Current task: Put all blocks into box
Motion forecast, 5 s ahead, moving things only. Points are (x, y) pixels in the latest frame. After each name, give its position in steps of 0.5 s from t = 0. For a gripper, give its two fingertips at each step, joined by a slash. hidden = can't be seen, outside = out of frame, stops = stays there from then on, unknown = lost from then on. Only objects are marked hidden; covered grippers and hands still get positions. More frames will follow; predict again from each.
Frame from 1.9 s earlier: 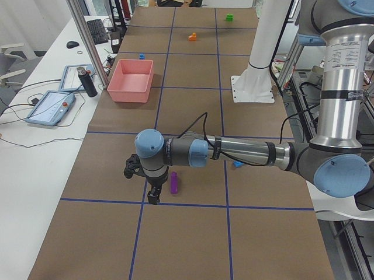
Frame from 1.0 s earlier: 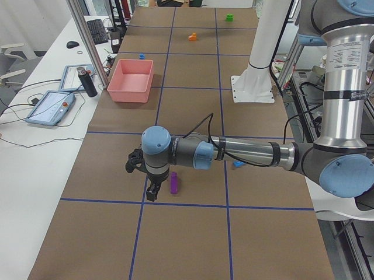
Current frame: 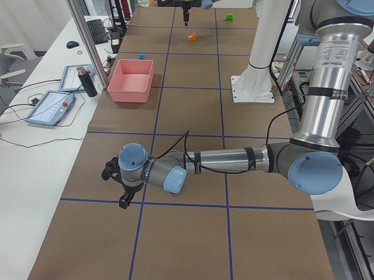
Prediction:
orange block: (192, 37) (192, 37) (192, 37) (185, 37) (171, 38) (159, 43) (150, 57) (142, 72) (139, 78) stops
robot's left gripper: (128, 204)/(139, 186) (127, 203)/(139, 185) (127, 203)/(139, 184) (127, 203)/(139, 184) (127, 201)/(138, 183) (127, 201)/(139, 183) (127, 200)/(139, 182) (127, 197)/(139, 179) (127, 193)/(139, 176) (137, 178)/(150, 164) (157, 180)/(171, 168)
robot's right gripper: (186, 27)/(184, 22) (193, 38)/(192, 33) (194, 40)/(194, 35) (194, 40)/(194, 38) (178, 40)/(178, 38) (156, 44)/(157, 42) (138, 57)/(139, 55) (137, 70)/(138, 68) (137, 74)/(139, 67) (133, 56)/(136, 49) (144, 41)/(146, 34)

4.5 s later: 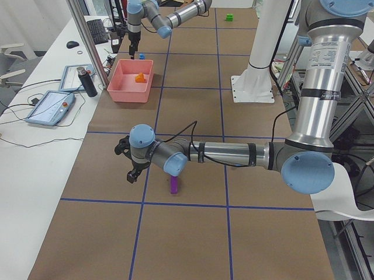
purple block: (174, 183) (174, 183) (174, 183) (174, 183) (174, 182) (175, 182) (171, 171) (167, 160) (152, 125) (134, 84) (128, 73)
robot's left gripper: (139, 178)/(151, 164) (159, 180)/(173, 169) (169, 181)/(184, 173) (169, 180)/(184, 173) (169, 177)/(180, 172) (169, 177)/(180, 173) (170, 177)/(176, 174) (161, 161)/(165, 157) (141, 121)/(144, 116) (123, 78)/(124, 73) (118, 73)/(119, 69)
robot's right gripper: (133, 54)/(136, 47) (146, 40)/(147, 34) (150, 37)/(151, 30) (150, 37)/(151, 30) (150, 37)/(151, 30) (150, 37)/(151, 30) (151, 37)/(151, 30) (150, 34)/(150, 28) (149, 34)/(149, 27) (146, 38)/(146, 31) (144, 41)/(144, 34)

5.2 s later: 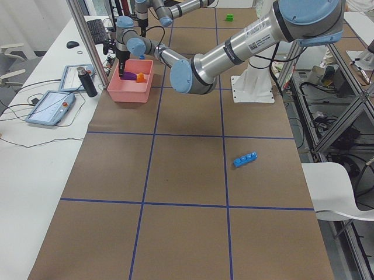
purple block: (129, 76) (131, 82) (134, 87) (134, 87) (134, 87) (134, 87) (134, 87) hidden hidden hidden (134, 87)
small blue block: (141, 57) hidden hidden hidden hidden hidden hidden hidden hidden hidden (131, 76)
robot's left gripper: (120, 77)/(121, 73) (126, 80)/(126, 76) (128, 80)/(128, 71) (129, 80)/(130, 70) (129, 80)/(130, 70) (130, 78)/(131, 69) (129, 84)/(132, 73) (122, 95)/(128, 84) (126, 102)/(132, 90) (142, 122)/(148, 109) (172, 150)/(173, 135)
robot's right gripper: (144, 44)/(144, 37) (142, 51)/(143, 44) (139, 55)/(141, 48) (140, 60)/(143, 54) (141, 60)/(142, 57) (131, 51)/(132, 49) (120, 46)/(123, 44) (124, 59)/(127, 57) (126, 57)/(132, 51) (131, 48)/(136, 41) (139, 43)/(143, 37)

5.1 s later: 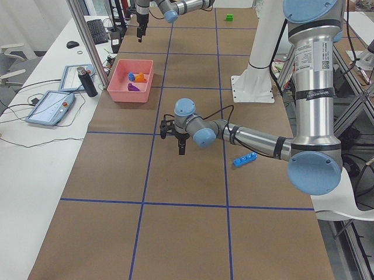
long blue block: (245, 160) (245, 160) (245, 160) (245, 160) (245, 158) (245, 155) (228, 135) (206, 110) (180, 94) (152, 81) (128, 69)
robot's left gripper: (179, 153)/(180, 138) (216, 161)/(212, 147) (235, 162)/(231, 148) (241, 165)/(238, 152) (242, 164)/(239, 156) (241, 161)/(240, 156) (235, 143)/(234, 139) (203, 112)/(202, 107) (170, 82)/(169, 78) (140, 68)/(139, 64) (125, 70)/(124, 67)
robot's right gripper: (140, 43)/(143, 37) (141, 42)/(145, 36) (142, 42)/(145, 36) (141, 42)/(145, 36) (141, 42)/(145, 36) (142, 42)/(145, 36) (142, 42)/(145, 36) (143, 41)/(145, 34) (144, 38)/(146, 31) (147, 35)/(149, 29) (154, 32)/(155, 26)

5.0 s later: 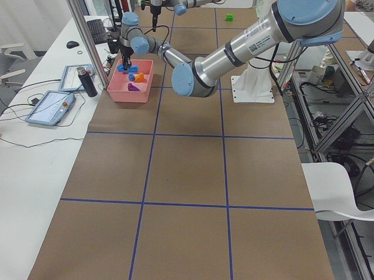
long blue block: (127, 69) (134, 75) (140, 81) (140, 81) (140, 81) (140, 81) hidden hidden hidden hidden hidden
robot's left gripper: (126, 70)/(124, 66) (130, 68)/(128, 65) (137, 68)/(134, 58) (141, 69)/(143, 60) (132, 93)/(138, 84) (119, 117)/(130, 108) stops
robot's right gripper: (154, 33)/(155, 26) (158, 31)/(159, 25) (168, 28)/(168, 22) (186, 20)/(185, 15) (203, 15)/(203, 9) (218, 16)/(217, 11) (225, 18)/(225, 13) (227, 19)/(226, 14) (229, 20)/(228, 16) stops

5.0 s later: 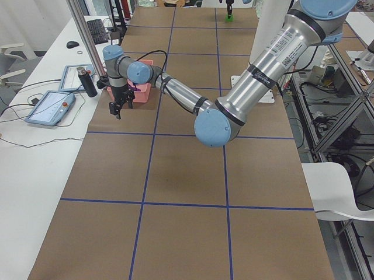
green block: (229, 18) (226, 18) (209, 17) (190, 17) (170, 16) (158, 25) (148, 37) (139, 51) (131, 66) (128, 70) (126, 71)
robot's left gripper: (119, 119)/(130, 109) (120, 118)/(131, 108) (122, 123)/(133, 113) (130, 136)/(140, 125) (134, 154)/(143, 140) (152, 184)/(160, 165) (156, 190)/(165, 171) (156, 190)/(165, 171) (155, 190)/(164, 170) (158, 193)/(166, 173) (160, 196)/(168, 176)
robot's right gripper: (228, 20)/(228, 18) (225, 20)/(224, 18) (211, 20)/(210, 18) (186, 19)/(186, 17) (168, 18)/(168, 16) (155, 25)/(156, 23) (145, 41)/(146, 39) (136, 61)/(137, 58) (135, 66)/(137, 60) (133, 53)/(136, 46) (146, 33)/(147, 27)

